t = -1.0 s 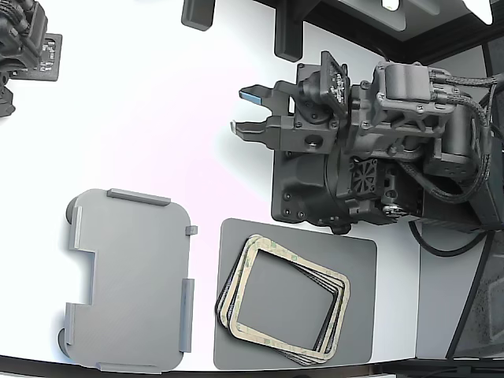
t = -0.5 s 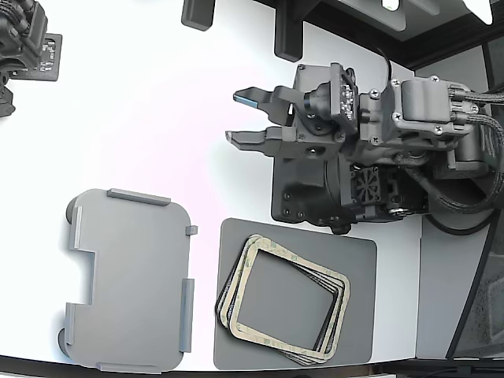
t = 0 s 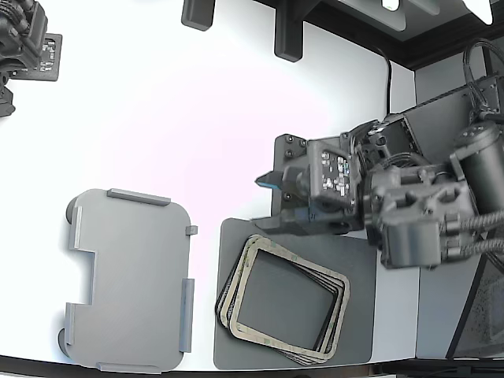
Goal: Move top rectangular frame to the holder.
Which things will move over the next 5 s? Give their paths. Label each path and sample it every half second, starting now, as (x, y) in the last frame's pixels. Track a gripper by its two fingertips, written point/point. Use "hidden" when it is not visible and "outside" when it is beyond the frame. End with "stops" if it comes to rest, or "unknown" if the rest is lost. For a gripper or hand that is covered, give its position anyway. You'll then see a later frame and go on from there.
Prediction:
beige rectangular frame: (290, 300) (290, 300) (290, 300) (290, 300) (290, 300) (290, 300) (290, 300) (290, 300) (294, 299) (251, 294) (196, 289)
black gripper with blue pads: (256, 181)/(251, 221) (298, 255)/(292, 289) (294, 252)/(289, 282) (291, 249)/(285, 275) (288, 247)/(282, 270) (285, 247)/(280, 266) (283, 249)/(280, 262) (282, 251)/(279, 259) (284, 249)/(282, 255) (255, 248)/(253, 255) (217, 249)/(215, 255)

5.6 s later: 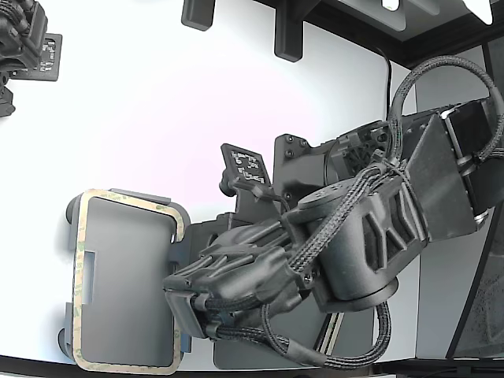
black gripper with blue pads: (172, 249)/(170, 255) (173, 248)/(171, 254) (174, 247)/(172, 254) (174, 248)/(172, 255) (173, 249)/(172, 255) (174, 247)/(170, 255) (174, 243)/(167, 254) (175, 239)/(165, 254) (214, 160)/(204, 181) (242, 75)/(235, 109) (236, 100)/(230, 136)

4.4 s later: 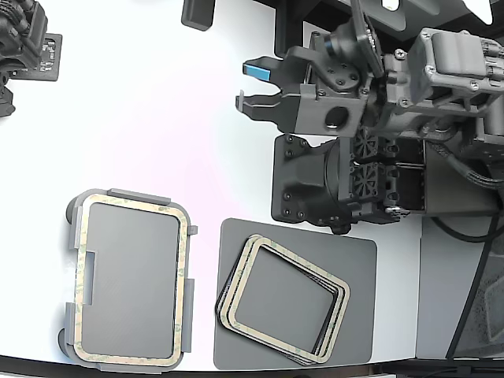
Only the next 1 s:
black gripper with blue pads: (243, 68)/(237, 102) (235, 101)/(229, 136) (239, 98)/(232, 133)

